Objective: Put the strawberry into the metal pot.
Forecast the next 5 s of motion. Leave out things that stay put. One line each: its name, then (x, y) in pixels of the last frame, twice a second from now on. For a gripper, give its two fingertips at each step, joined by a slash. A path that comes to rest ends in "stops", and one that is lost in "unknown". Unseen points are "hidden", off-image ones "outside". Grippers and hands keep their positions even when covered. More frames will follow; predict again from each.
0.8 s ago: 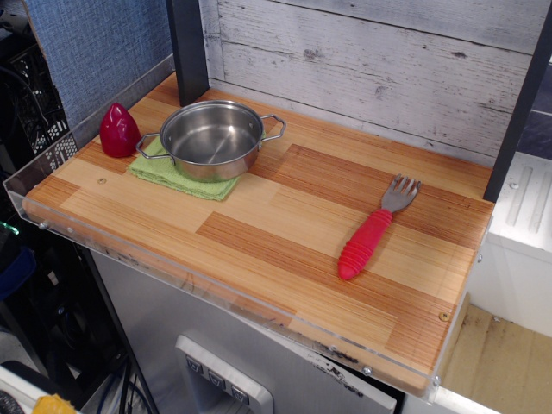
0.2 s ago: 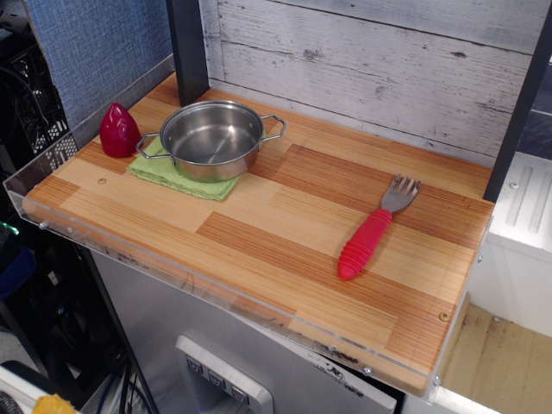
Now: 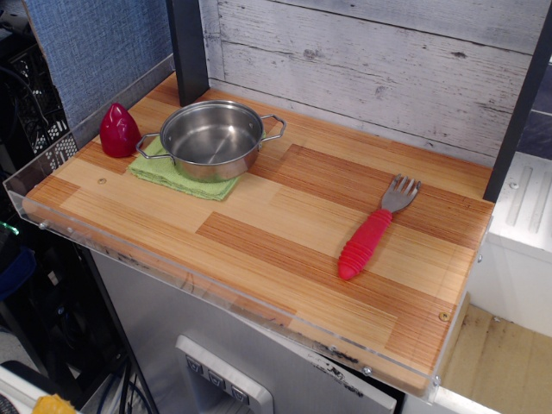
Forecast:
red toy strawberry: (120, 132) (120, 132) (120, 132) (120, 132) (119, 131) (124, 131) (125, 122) (121, 104) (143, 92) (183, 114) (198, 128)
black robot gripper: outside (97, 38)/(152, 47) (75, 80)/(128, 91) (64, 119)/(113, 129) (80, 130)/(128, 140) (97, 135)/(144, 145) (98, 127)/(140, 137) (93, 110)/(131, 119) (113, 96)/(152, 105) (155, 117)/(191, 128) (169, 132)/(204, 142)

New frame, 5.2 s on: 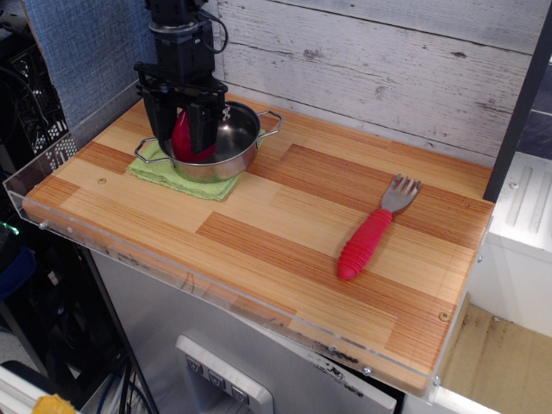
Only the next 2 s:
black robot gripper: (166, 142)/(200, 153) (168, 141)/(210, 152) (117, 34)/(172, 44) (97, 13)/(152, 21) (85, 1)/(140, 8)

